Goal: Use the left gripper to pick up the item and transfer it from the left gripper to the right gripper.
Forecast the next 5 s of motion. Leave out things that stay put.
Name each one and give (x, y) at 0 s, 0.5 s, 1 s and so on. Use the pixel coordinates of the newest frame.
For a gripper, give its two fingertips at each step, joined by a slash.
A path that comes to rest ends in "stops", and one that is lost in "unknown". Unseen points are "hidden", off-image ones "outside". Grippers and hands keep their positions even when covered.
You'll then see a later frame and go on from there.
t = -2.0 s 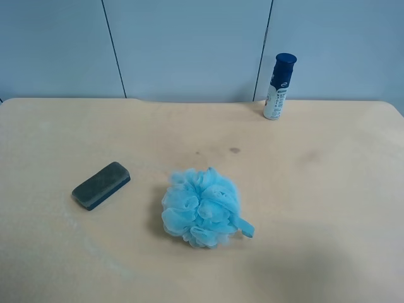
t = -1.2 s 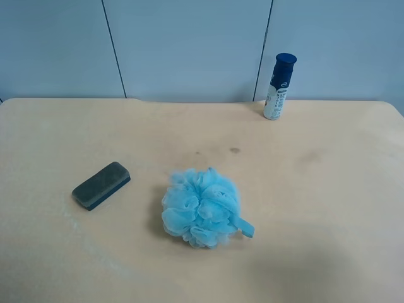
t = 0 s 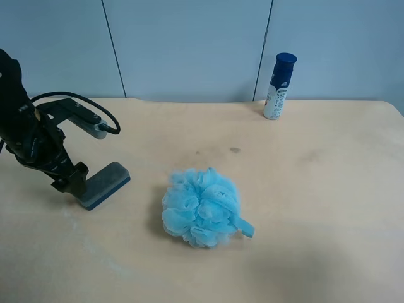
dark grey and blue board eraser: (102, 186) (102, 186) (102, 186) (102, 186) (103, 187) (105, 187) (102, 171) (100, 149) (110, 147) (120, 145) (125, 143)
left gripper: (83, 196)/(79, 192) (91, 201)/(86, 196) (100, 202)/(92, 194) (105, 202)/(92, 190) (109, 202)/(92, 185) (111, 200)/(96, 183) (108, 184)/(93, 167) (103, 165)/(89, 145) (107, 167)/(94, 143) (111, 170)/(99, 141) (114, 169)/(103, 139)

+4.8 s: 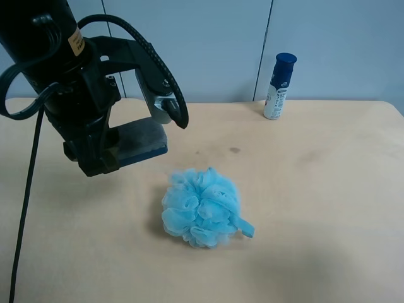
dark grey and blue board eraser: (124, 145) (128, 142) (133, 138) (139, 133) (145, 129) (163, 125) (179, 120) (189, 120) stops
left gripper: (112, 170)/(101, 140) (117, 168)/(105, 137) (122, 164)/(110, 134) (130, 158)/(118, 128) (135, 155)/(124, 123) (154, 151)/(142, 119) (169, 145)/(156, 111) (178, 146)/(168, 105) (179, 142)/(170, 101) (187, 146)/(174, 89) (123, 137)/(103, 69)
right gripper: outside outside (314, 109)/(361, 127) (228, 96)/(251, 122) (187, 95)/(211, 121) (182, 88)/(205, 117) (183, 84)/(205, 115) (184, 84)/(205, 112) (190, 94)/(200, 108) stops

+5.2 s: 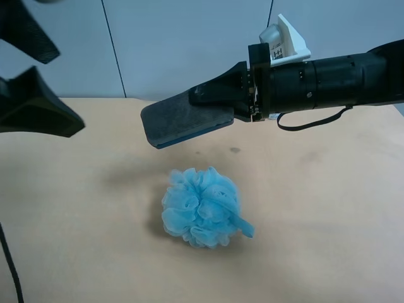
dark grey and blue board eraser: (187, 118) (187, 118) (190, 117) (191, 117) (192, 117) (192, 117) (209, 119) (235, 122) (283, 129) (284, 145) (285, 156)
right gripper: (191, 96)/(199, 107) (191, 96)/(199, 107) (193, 97)/(200, 107) (194, 97)/(201, 108) (194, 97)/(202, 108) (194, 97)/(202, 108) (210, 99)/(217, 110) (234, 102)/(241, 112) (279, 111)/(286, 120) (279, 130)/(287, 138) (278, 141)/(291, 149)

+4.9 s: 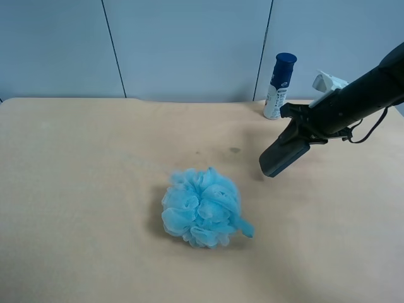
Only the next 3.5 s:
dark grey and blue board eraser: (285, 155) (286, 160) (290, 172) stops
right gripper: (280, 141)/(288, 148) (271, 141)/(304, 149) (295, 120)/(335, 129) (348, 112)/(383, 120) outside outside outside outside

